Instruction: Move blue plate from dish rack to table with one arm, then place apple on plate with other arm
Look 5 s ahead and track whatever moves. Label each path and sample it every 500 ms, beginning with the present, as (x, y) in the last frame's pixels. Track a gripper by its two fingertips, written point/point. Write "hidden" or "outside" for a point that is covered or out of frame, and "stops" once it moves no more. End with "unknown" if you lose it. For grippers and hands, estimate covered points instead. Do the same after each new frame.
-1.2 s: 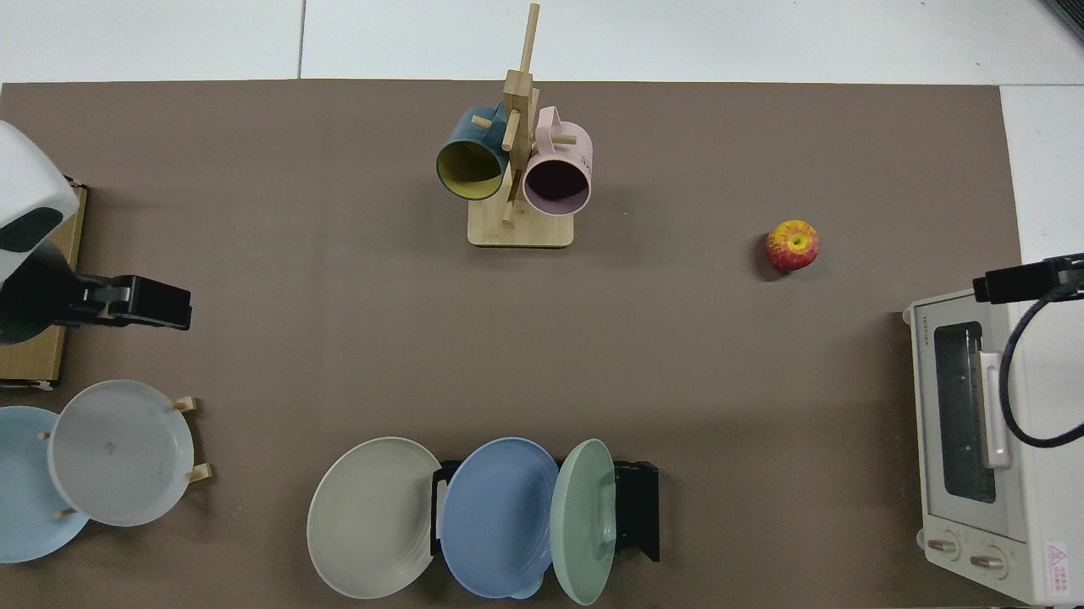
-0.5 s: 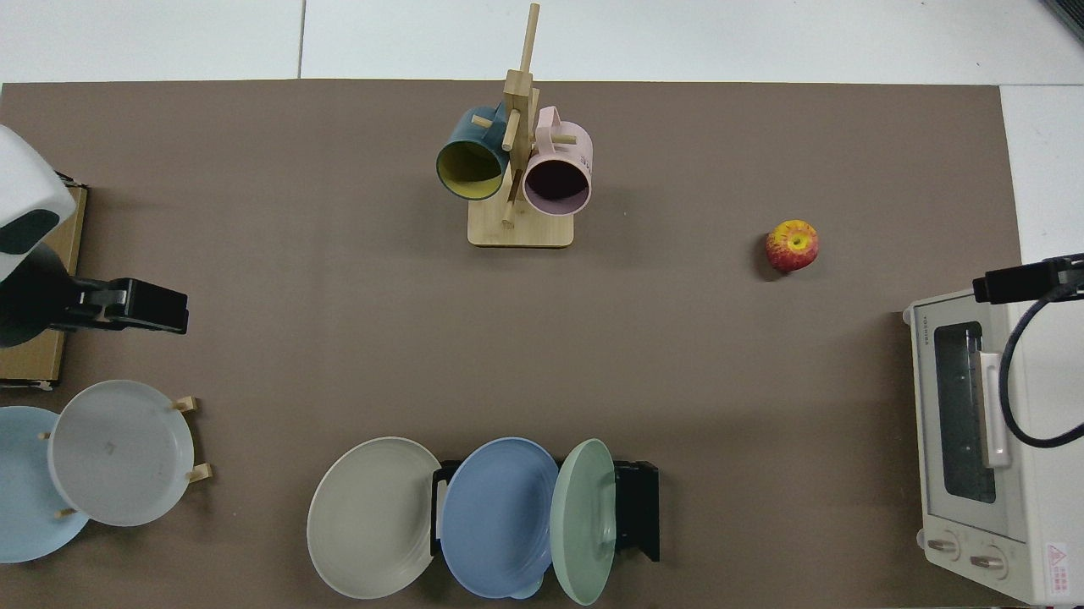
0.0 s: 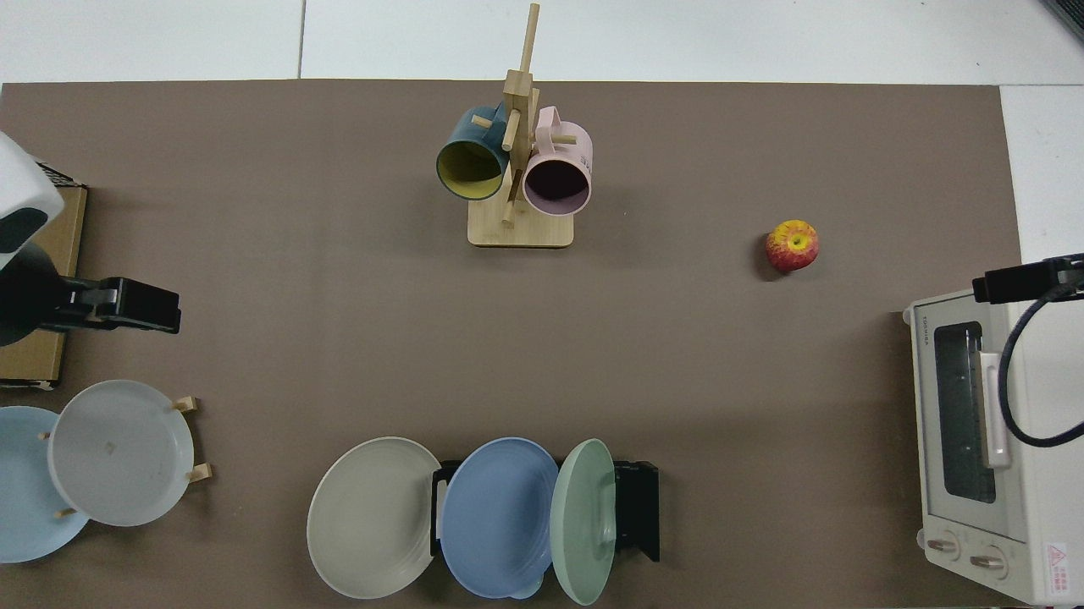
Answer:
blue plate: (501, 518) (501, 518) (501, 518) (501, 518) (501, 518) (501, 518) (504, 520) (475, 489) (451, 430) (470, 370) (504, 358)
red-yellow apple: (791, 245) (791, 245) (791, 245) (791, 245) (791, 245) (791, 245) (792, 244) (805, 233) (824, 228) (832, 239) (802, 259)
robot's left gripper: (173, 323)/(70, 323) (193, 340)/(93, 339) (279, 406)/(190, 400) (403, 446)/(326, 439) (454, 490)/(384, 484) (493, 506)/(430, 501) (472, 511)/(461, 511) (443, 504)/(433, 503) (405, 424)/(395, 424) (418, 359)/(410, 359) (467, 353)/(460, 353)
robot's right gripper: (1077, 281)/(984, 292) (1066, 277)/(974, 289) (929, 251)/(855, 262) (855, 232)/(792, 242) (823, 234)/(767, 242) (822, 233)/(766, 243) (808, 231)/(768, 237) (808, 214)/(766, 222) (848, 211)/(803, 220) (861, 221)/(815, 233) (815, 240)/(767, 250)

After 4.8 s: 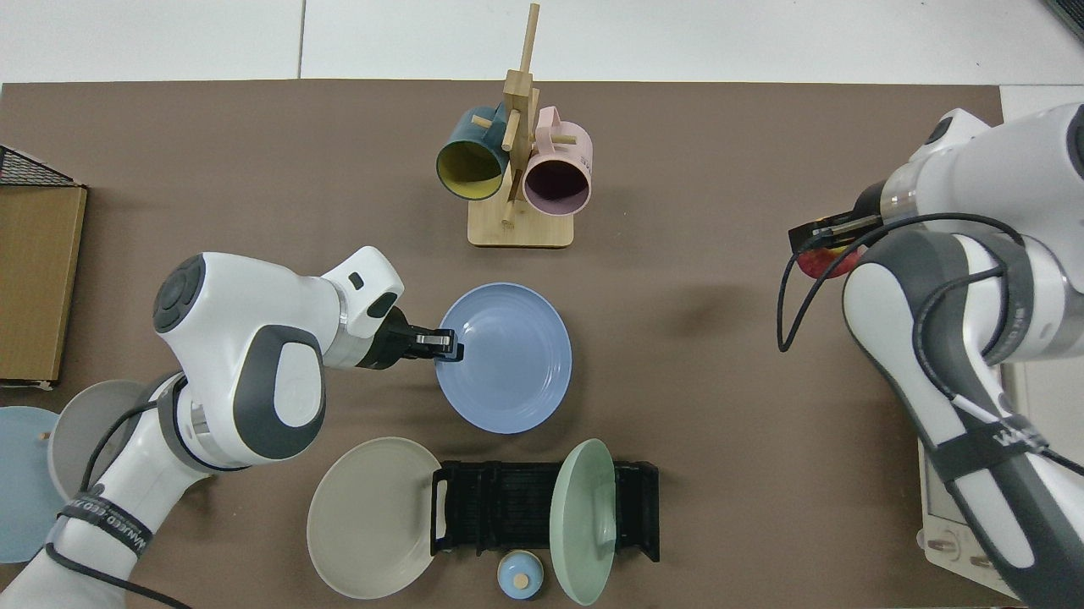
blue plate: (503, 357) (507, 357) (527, 349) (552, 340) stops
red-yellow apple: (823, 250) (777, 269) (764, 281) (736, 301) (652, 330) (576, 350) (559, 350) (551, 350) stops
robot's left gripper: (462, 353)/(454, 353) (465, 351)/(458, 350) (488, 342)/(481, 342) (508, 316)/(473, 314) (457, 289)/(405, 284) (389, 324)/(321, 316) (343, 328)/(261, 323) (307, 309)/(218, 305) (238, 303)/(143, 302) (236, 300)/(140, 297) (235, 298)/(139, 294)
robot's right gripper: (845, 233)/(797, 243) (791, 254)/(744, 263) (785, 261)/(738, 269) (773, 280)/(727, 285) (677, 318)/(628, 319) (596, 340)/(550, 340) (581, 334)/(536, 334) (570, 338)/(526, 339) (576, 340)/(526, 341) (637, 296)/(571, 292) (821, 260)/(745, 261)

